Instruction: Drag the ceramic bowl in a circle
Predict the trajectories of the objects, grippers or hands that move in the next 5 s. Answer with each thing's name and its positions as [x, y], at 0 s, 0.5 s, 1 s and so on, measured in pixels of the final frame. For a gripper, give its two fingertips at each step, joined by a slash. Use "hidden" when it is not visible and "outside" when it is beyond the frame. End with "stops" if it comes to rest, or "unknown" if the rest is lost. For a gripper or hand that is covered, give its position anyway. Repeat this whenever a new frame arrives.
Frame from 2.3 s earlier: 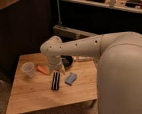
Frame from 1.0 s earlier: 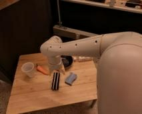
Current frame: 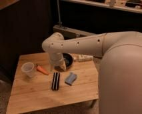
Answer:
black ceramic bowl: [63, 62] [63, 62] [63, 62] [63, 62] [63, 62] [63, 62] [62, 62] [61, 62] [60, 64] [63, 66] [68, 67]
robot's right gripper: [51, 70]/[64, 69] [57, 61]/[70, 61] [60, 61]/[72, 62] [62, 61]/[73, 63] [63, 61]/[73, 64] [65, 62]/[75, 66] [67, 62]/[72, 65] [68, 64]/[69, 64] [68, 65]/[69, 65] [70, 66]/[71, 66] [77, 68]/[78, 68]

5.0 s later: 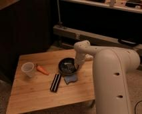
black ceramic bowl: [68, 67] [71, 72] [72, 80] [65, 82] [58, 82] [53, 76] [56, 70] [64, 68] [73, 70] [75, 77] [73, 84]
black striped eraser: [56, 83] [56, 83] [56, 83] [51, 82] [45, 81] [40, 78] stops
blue-gray sponge: [71, 79] [72, 85] [71, 94] [72, 98] [72, 100] stops
orange carrot: [42, 70] [42, 70] [42, 70] [42, 70] [40, 69] [36, 67] [35, 66] stops
robot's right gripper: [77, 68]/[78, 68] [82, 70]/[83, 70] [82, 80]/[82, 80] [76, 81]/[77, 81] [66, 75]/[67, 75] [61, 71]/[62, 71] [64, 65]/[65, 64] [72, 66]/[73, 66] [83, 68]/[84, 68] [86, 76]/[87, 76] [82, 80]/[83, 80]

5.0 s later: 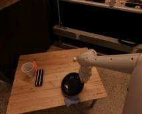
black ceramic bowl: [73, 84] [65, 79] [57, 74] [58, 70] [67, 70] [72, 74] [72, 82] [65, 87] [55, 82] [55, 74] [62, 71]
blue-gray sponge: [72, 100] [72, 100] [72, 100] [72, 100] [72, 100] [72, 100] [72, 101] [73, 109] [90, 113] [95, 113] [95, 113]
robot's right gripper: [82, 80]/[83, 80] [69, 75]/[70, 75] [61, 69]/[62, 69] [65, 64]/[66, 64] [76, 66]/[77, 66] [83, 70]/[84, 70] [82, 79]/[83, 79] [74, 81]/[75, 81] [63, 75]/[64, 74] [62, 67]/[63, 67] [70, 66]/[71, 66]

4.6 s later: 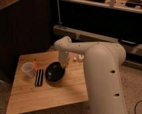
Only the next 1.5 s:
black ceramic bowl: [55, 72] [64, 70] [75, 73] [78, 80]
robot's right gripper: [63, 66]/[64, 66] [73, 67]/[74, 67] [84, 70]/[85, 70] [88, 77]/[89, 77]

